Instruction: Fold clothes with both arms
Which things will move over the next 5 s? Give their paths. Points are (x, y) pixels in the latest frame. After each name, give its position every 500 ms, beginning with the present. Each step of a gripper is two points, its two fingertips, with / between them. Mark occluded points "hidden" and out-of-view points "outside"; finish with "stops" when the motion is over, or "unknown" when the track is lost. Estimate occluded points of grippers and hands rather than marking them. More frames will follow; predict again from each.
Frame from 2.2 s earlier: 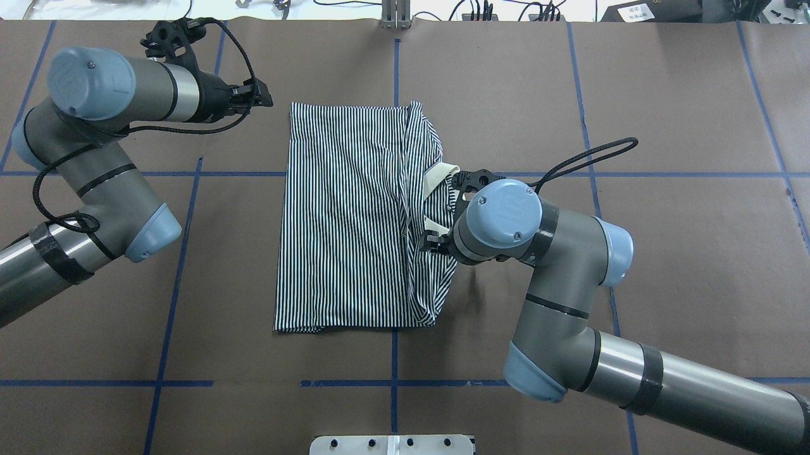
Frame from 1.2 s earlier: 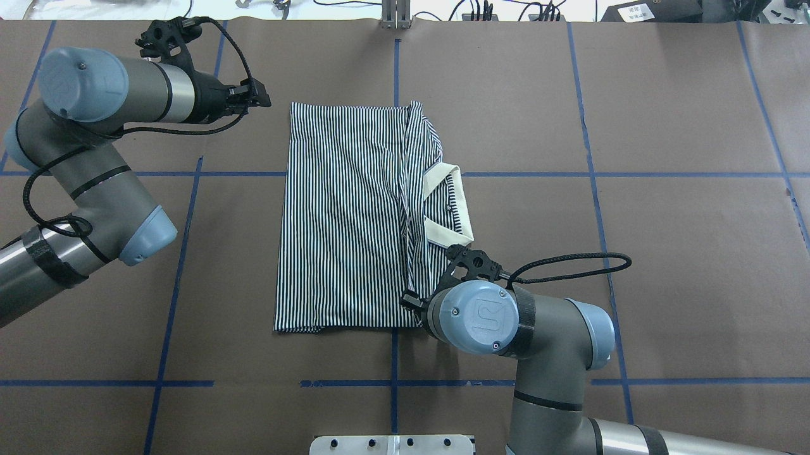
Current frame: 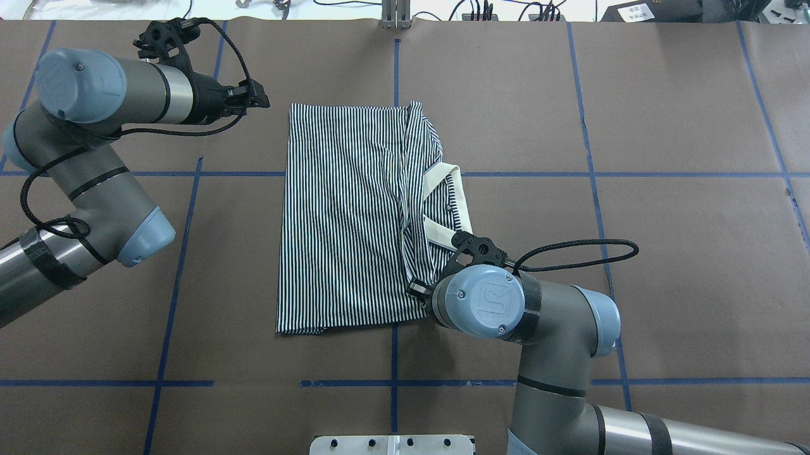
striped shirt with white collar: (362, 219) (362, 219) (364, 221) (367, 226) (367, 226) (367, 226) (367, 227) (368, 228) (369, 230) (371, 234) (376, 242)
robot's left gripper: (247, 109)/(268, 102) (247, 109)/(268, 102) (245, 141)/(265, 130) (277, 256)/(297, 240) (283, 323)/(307, 307) (279, 338)/(304, 323) (279, 341)/(302, 328) (283, 341)/(301, 331) (289, 342)/(297, 337) (296, 341)/(296, 340) (296, 343)/(297, 342)
robot's right gripper: (434, 303)/(435, 304) (434, 301)/(435, 302) (435, 309)/(436, 310) (439, 317)/(441, 318) (440, 318)/(441, 319) (440, 318)/(441, 319) (440, 318)/(441, 319) (442, 318)/(444, 319) (443, 319)/(444, 320) (443, 320)/(445, 321) (457, 329)/(458, 330)

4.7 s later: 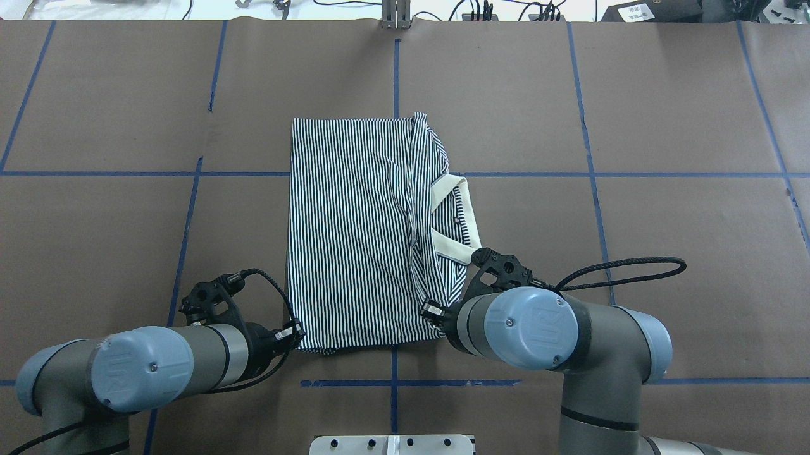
striped shirt with white collar: (372, 235) (378, 245) (387, 211) (382, 199) (381, 189) stops
robot's left gripper: (296, 341)/(297, 341) (301, 323)/(302, 323) (298, 205)/(299, 205) (291, 151)/(292, 150) (278, 109)/(291, 105) (294, 105)/(312, 97) (342, 168)/(342, 168) (341, 151)/(342, 151) (313, 99)/(313, 99) (250, 73)/(251, 73) (96, 50)/(97, 50)
robot's right gripper: (444, 325)/(445, 326) (455, 311)/(457, 312) (436, 205)/(438, 205) (423, 138)/(424, 139) (424, 100)/(435, 107) (430, 66)/(463, 91) (437, 74)/(474, 100) (447, 83)/(484, 110) (452, 88)/(488, 114) (519, 96)/(557, 118) (662, 94)/(704, 105)

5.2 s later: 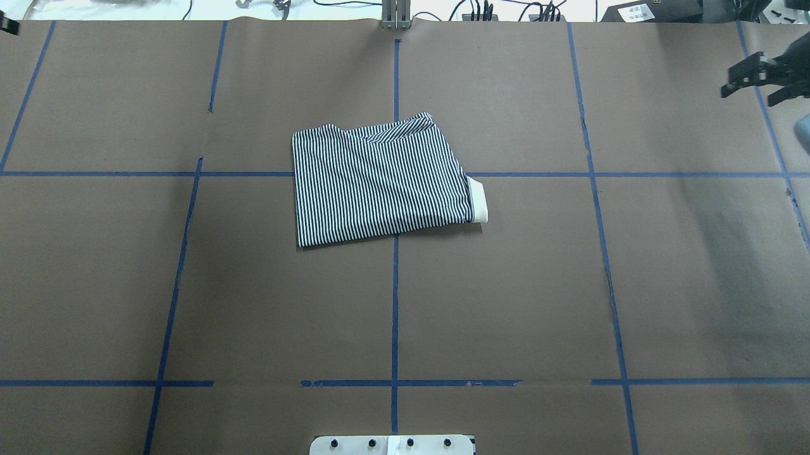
robot's left gripper: (11, 32)/(11, 32) outside outside outside outside outside outside outside stops
robot's right gripper: (729, 95)/(772, 103) outside outside outside outside outside outside outside outside outside outside

